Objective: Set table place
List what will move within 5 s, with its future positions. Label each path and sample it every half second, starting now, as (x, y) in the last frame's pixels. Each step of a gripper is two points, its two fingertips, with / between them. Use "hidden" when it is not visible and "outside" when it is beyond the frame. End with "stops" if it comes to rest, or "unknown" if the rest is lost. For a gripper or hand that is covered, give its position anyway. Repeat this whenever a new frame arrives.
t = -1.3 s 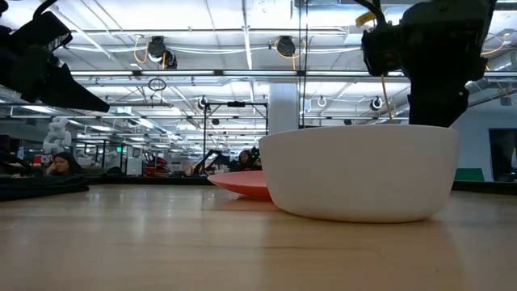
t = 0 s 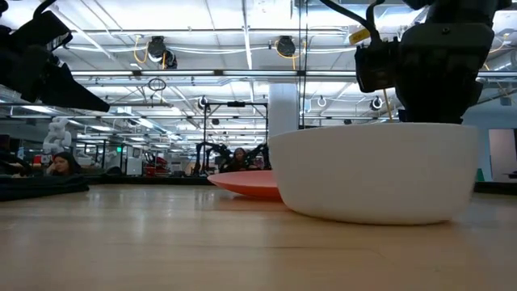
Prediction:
white bowl: (374, 173) (421, 173) (467, 174) (514, 174) (515, 170) (515, 163) (515, 173) stops
robot's left gripper: (111, 104)/(112, 104) (111, 104)/(112, 104) (111, 104)/(112, 104) (111, 104)/(112, 103) (111, 104)/(112, 103) (112, 104)/(112, 103) (112, 103)/(113, 102) (153, 137)/(154, 136) (189, 160)/(193, 152) (201, 149)/(205, 139) (192, 163)/(198, 153)
robot's right gripper: (408, 173)/(409, 178) (408, 161)/(408, 161) (468, 162)/(468, 162) (498, 163)/(498, 163) outside outside outside/(515, 169) (467, 112)/(456, 123) (441, 76)/(430, 87) (442, 76)/(429, 86) (425, 69)/(415, 79)

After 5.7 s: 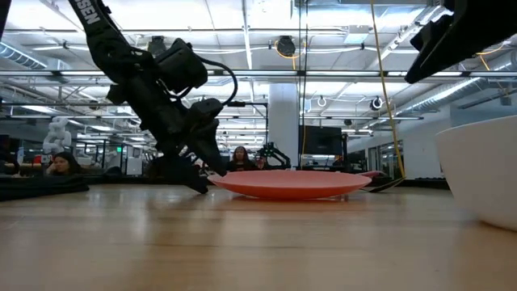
pink plate: (290, 184) (290, 184) (290, 184) (279, 178) (267, 171) (256, 164) (264, 162) (253, 167) (245, 175) (240, 184) (238, 191)
robot's left gripper: (205, 197)/(224, 182) (214, 191)/(230, 178) (221, 190)/(231, 183) (231, 182)/(231, 181) (237, 168)/(237, 168) (198, 137)/(198, 137) (206, 130)/(206, 130) (189, 134)/(189, 134) (170, 149)/(170, 148) (160, 178)/(160, 178) (160, 179)/(160, 179)

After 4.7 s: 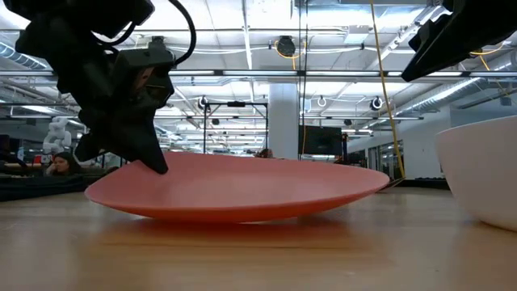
pink plate: (238, 188) (238, 193) (238, 197) (236, 199) (231, 194) (223, 178) (219, 183) (216, 201) (219, 205) stops
robot's left gripper: (160, 178)/(160, 178) (159, 183)/(159, 183) (158, 201)/(158, 201) (157, 202)/(159, 201) (161, 200)/(164, 199) (160, 200)/(165, 198) (166, 196)/(170, 194) (173, 191)/(177, 190) (177, 188)/(183, 184) (179, 137)/(183, 129) (163, 98)/(166, 97)

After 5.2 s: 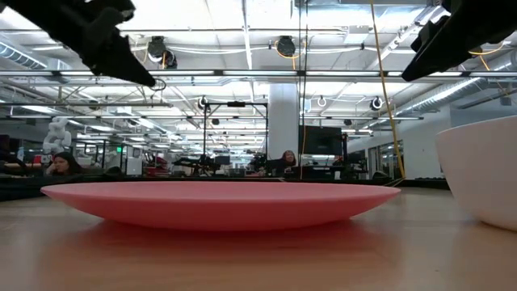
robot's left gripper: (157, 84)/(157, 84) (131, 65)/(131, 65) (123, 54)/(123, 54) (124, 68)/(124, 67) (124, 81)/(123, 81) (122, 90)/(121, 90) stops
robot's right gripper: (418, 67)/(407, 79) (409, 37)/(394, 47) (424, 15)/(410, 29) (440, 38)/(425, 51) (444, 51)/(428, 62) (444, 51)/(422, 66) (487, 79)/(458, 100) outside/(510, 138) outside outside outside/(515, 202)

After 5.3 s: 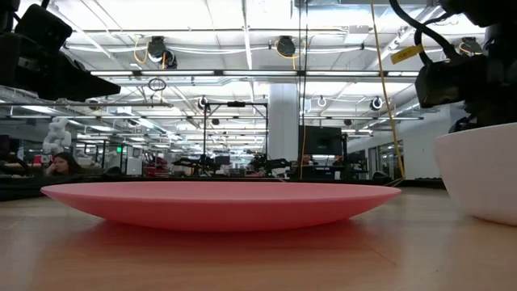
white bowl: (515, 175) (515, 129) (485, 53) (440, 37) (380, 40) (321, 59) (281, 74) (259, 92) (237, 111) (223, 125) (215, 136)
robot's right gripper: (503, 197)/(501, 198) (470, 169)/(470, 169) (402, 95)/(402, 95) (366, 83)/(365, 83) (310, 89)/(310, 89) (276, 115)/(276, 115) (243, 129)/(243, 129) (220, 146)/(220, 146) (216, 162)/(216, 162) (209, 169)/(209, 169) (214, 178)/(214, 178)

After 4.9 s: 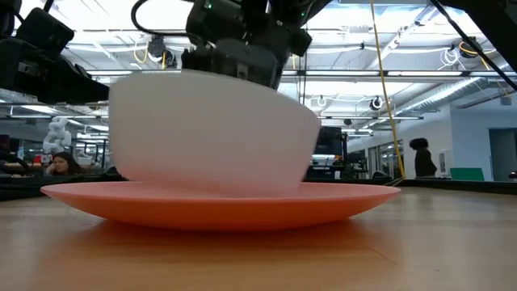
white bowl: (213, 136) (220, 139) (226, 142) (223, 147) (217, 153) (223, 154) (229, 154) (229, 155) (223, 159) stops
robot's right gripper: (210, 172)/(210, 172) (216, 183)/(216, 183) (219, 185)/(219, 185) (219, 186)/(219, 186) (219, 187)/(219, 187) (221, 190)/(221, 191) (218, 183)/(219, 185) (213, 166)/(214, 168) (216, 169)/(217, 170) (215, 168)/(217, 170) (216, 154)/(219, 157)

